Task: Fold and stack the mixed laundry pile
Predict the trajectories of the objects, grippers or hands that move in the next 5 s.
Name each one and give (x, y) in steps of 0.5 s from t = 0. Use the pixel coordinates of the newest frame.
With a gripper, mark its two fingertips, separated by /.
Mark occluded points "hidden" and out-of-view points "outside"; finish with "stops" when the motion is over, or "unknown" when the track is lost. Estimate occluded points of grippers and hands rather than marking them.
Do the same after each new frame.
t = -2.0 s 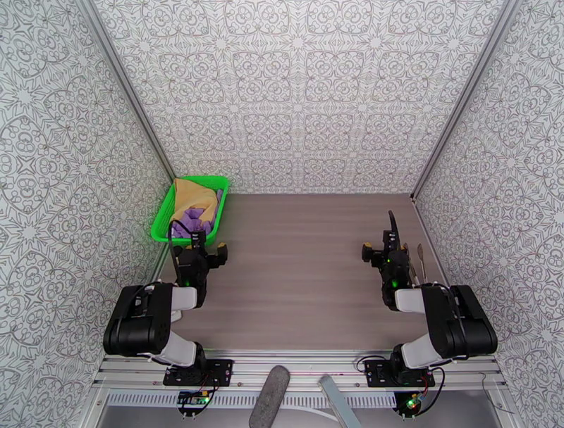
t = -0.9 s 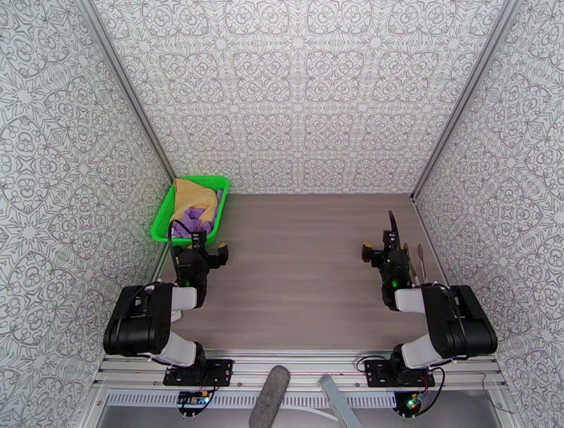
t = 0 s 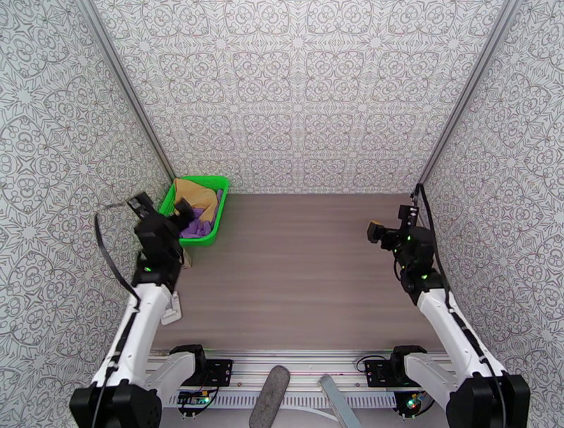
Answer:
yellow garment: (194, 199) (194, 199) (194, 199) (194, 199) (194, 199) (194, 199) (194, 199) (194, 199) (199, 195) (228, 203) (275, 243)
left gripper: (163, 220)/(188, 211) (184, 218)/(205, 210) (178, 217)/(196, 207) (188, 211)/(206, 204) (197, 206)/(217, 201) (200, 203)/(221, 199) (205, 202)/(217, 200) (208, 203)/(213, 203) (199, 186)/(201, 186) (213, 172)/(216, 172) (262, 202)/(266, 201)
right gripper: (374, 224)/(409, 228) (365, 235)/(397, 239) (358, 242)/(388, 247) (355, 242)/(384, 246) (351, 242)/(380, 246) (347, 242)/(375, 245) (346, 244)/(373, 246) (346, 245)/(373, 246) (350, 240)/(379, 242) (355, 238)/(387, 243) (349, 249)/(381, 255)

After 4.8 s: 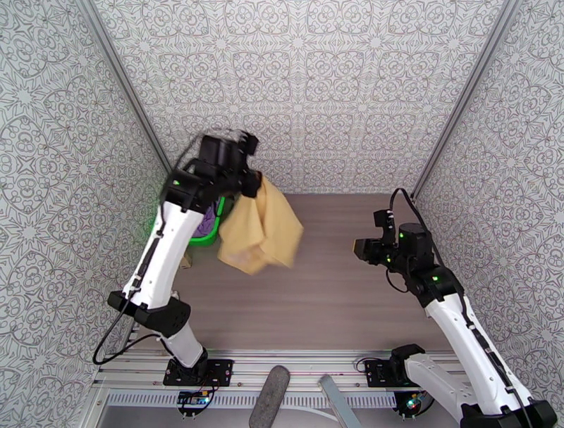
yellow garment: (261, 229) (297, 265) (295, 275) (293, 281) (293, 281) (294, 278) (295, 275) (295, 273) (296, 272) (295, 262) (287, 233)
left gripper: (254, 182)/(258, 182) (274, 231)/(279, 229) (266, 248)/(280, 247) (264, 259)/(278, 259) (266, 260)/(273, 260) (263, 255)/(275, 254) (260, 249)/(277, 248) (259, 246)/(280, 245) (268, 253)/(283, 252) (268, 235)/(272, 234) (248, 203)/(251, 201)
right gripper: (356, 245)/(389, 251) (339, 256)/(369, 262) (325, 248)/(349, 248) (315, 245)/(331, 243) (314, 250)/(323, 250) (318, 254)/(332, 255) (323, 258)/(341, 260) (326, 262)/(348, 264) (328, 262)/(342, 263) (329, 246)/(333, 247) (327, 215)/(330, 217)

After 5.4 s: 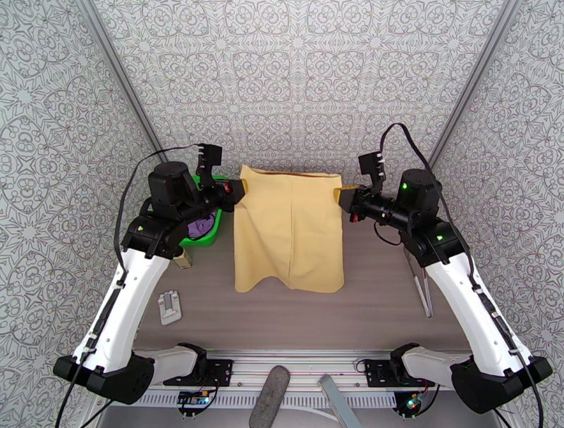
yellow garment: (288, 229) (275, 236) (269, 253) (282, 264) (283, 262) (283, 263) (284, 263) (285, 262) (287, 261) (290, 257) (294, 253)
left gripper: (242, 188)/(245, 185) (230, 195)/(233, 192) (243, 200)/(246, 198) (286, 205)/(289, 204) (285, 208)/(293, 209) (272, 212)/(290, 217) (272, 237)/(289, 243) (271, 261)/(289, 269) (270, 280)/(287, 288) (270, 273)/(282, 279) (270, 267)/(277, 270)
right gripper: (336, 193)/(338, 196) (323, 213)/(326, 216) (316, 239)/(318, 241) (328, 253)/(336, 254) (325, 239)/(343, 239) (307, 223)/(327, 222) (311, 222)/(325, 222) (314, 222)/(322, 223) (317, 221)/(321, 222) (321, 217)/(324, 218) (324, 212)/(327, 213)

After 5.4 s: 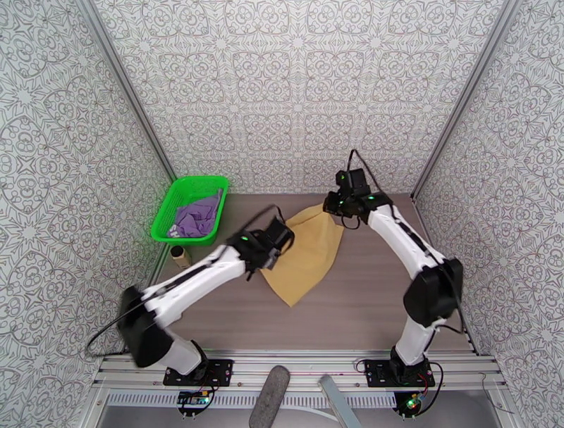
yellow garment: (296, 249) (299, 226) (305, 255) (299, 262) (300, 261) (302, 259) (302, 258) (301, 258) (301, 258) (280, 247) (279, 247)
left gripper: (270, 262)/(272, 262) (241, 232)/(244, 232) (246, 232)/(248, 232) (256, 225)/(259, 225) (257, 232)/(265, 233) (258, 239)/(270, 241) (259, 261)/(272, 263) (270, 271)/(278, 272) (280, 268)/(284, 268) (258, 245)/(262, 245) (238, 240)/(244, 239)
right gripper: (327, 209)/(330, 210) (352, 196)/(355, 197) (367, 213)/(369, 216) (338, 225)/(342, 227) (336, 233)/(344, 235) (334, 240)/(347, 243) (325, 233)/(336, 235) (323, 225)/(332, 228) (329, 225)/(339, 230) (328, 262)/(335, 263) (324, 263)/(330, 264)

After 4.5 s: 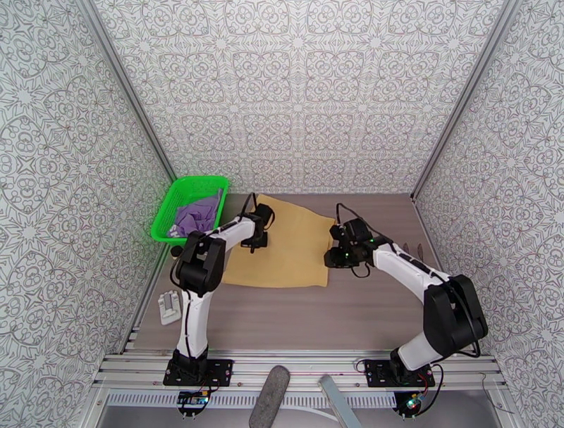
left gripper: (258, 245)/(262, 245) (238, 240)/(244, 239) (228, 262)/(237, 256) (217, 284)/(230, 273) (214, 286)/(228, 273) (211, 277)/(227, 265) (209, 274)/(228, 261) (207, 273)/(229, 259) (218, 281)/(235, 268) (217, 279)/(232, 266) (216, 276)/(229, 265)
right gripper: (328, 262)/(335, 263) (324, 263)/(330, 264) (324, 265)/(330, 265) (323, 266)/(329, 267) (320, 272)/(326, 271) (313, 286)/(321, 281) (309, 284)/(316, 279) (306, 277)/(312, 275) stops

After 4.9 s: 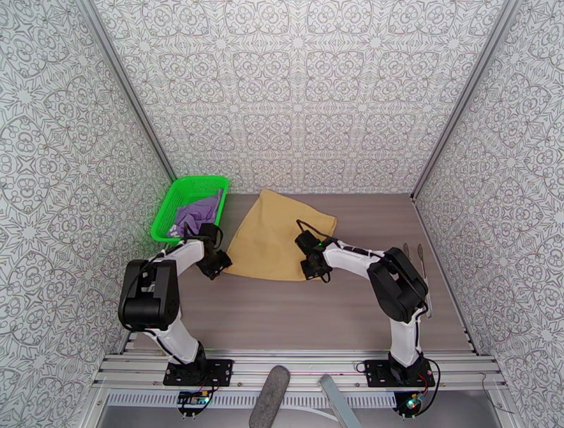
yellow garment: (277, 240) (279, 242) (279, 243) (279, 243) (280, 242) (279, 244) (269, 253) (262, 259) (271, 267) (280, 274) (284, 275)
left gripper: (216, 277)/(230, 265) (218, 274)/(227, 267) (222, 272)/(226, 269) (222, 272)/(225, 269) (221, 268)/(224, 265) (209, 238)/(211, 236) (196, 198)/(198, 195) (205, 203)/(208, 200) (211, 236)/(214, 233) (218, 269)/(220, 266) (217, 284)/(221, 276)
right gripper: (308, 278)/(314, 276) (310, 282)/(316, 279) (306, 290)/(316, 283) (306, 291)/(313, 284) (306, 285)/(309, 283) (315, 269)/(317, 267) (327, 240)/(329, 237) (324, 241)/(326, 238) (320, 279)/(322, 277) (316, 318)/(319, 316) (317, 331)/(313, 323)

